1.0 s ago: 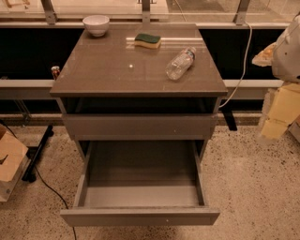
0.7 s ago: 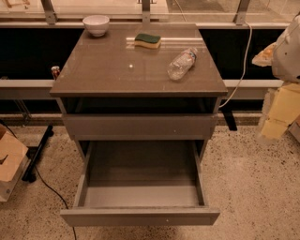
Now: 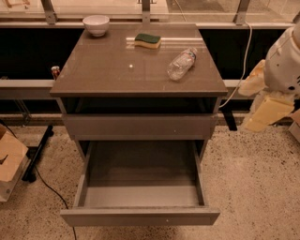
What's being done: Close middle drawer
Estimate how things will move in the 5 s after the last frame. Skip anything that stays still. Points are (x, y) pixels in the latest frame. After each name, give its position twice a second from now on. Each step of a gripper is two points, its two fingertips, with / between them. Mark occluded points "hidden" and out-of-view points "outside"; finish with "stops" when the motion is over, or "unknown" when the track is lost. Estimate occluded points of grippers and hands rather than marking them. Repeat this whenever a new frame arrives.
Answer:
robot gripper: (240, 91)/(244, 128) (229, 122)/(231, 137) (221, 144)/(221, 157) (214, 151)/(216, 164) (202, 165)/(205, 174) (198, 177)/(200, 186) (194, 190)/(196, 197) (189, 203)/(191, 208) (185, 215)/(187, 220) (182, 220)/(184, 224) (182, 220)/(184, 224)

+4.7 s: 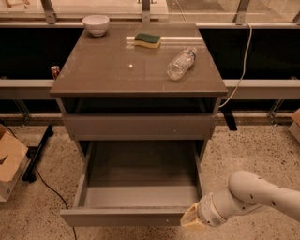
gray drawer: (141, 182) (141, 178) (141, 173) (141, 170) (141, 170) (141, 166) (142, 158) (142, 154) (142, 150) (142, 147) (142, 146)
robot gripper: (181, 222)/(183, 226) (182, 219)/(184, 223) (183, 217)/(185, 221) (183, 215)/(185, 219) (180, 210)/(181, 214) (176, 203)/(178, 207) (172, 193)/(173, 196) (166, 181)/(167, 184) (162, 171)/(162, 175) (159, 165)/(159, 170) (158, 163)/(157, 171)

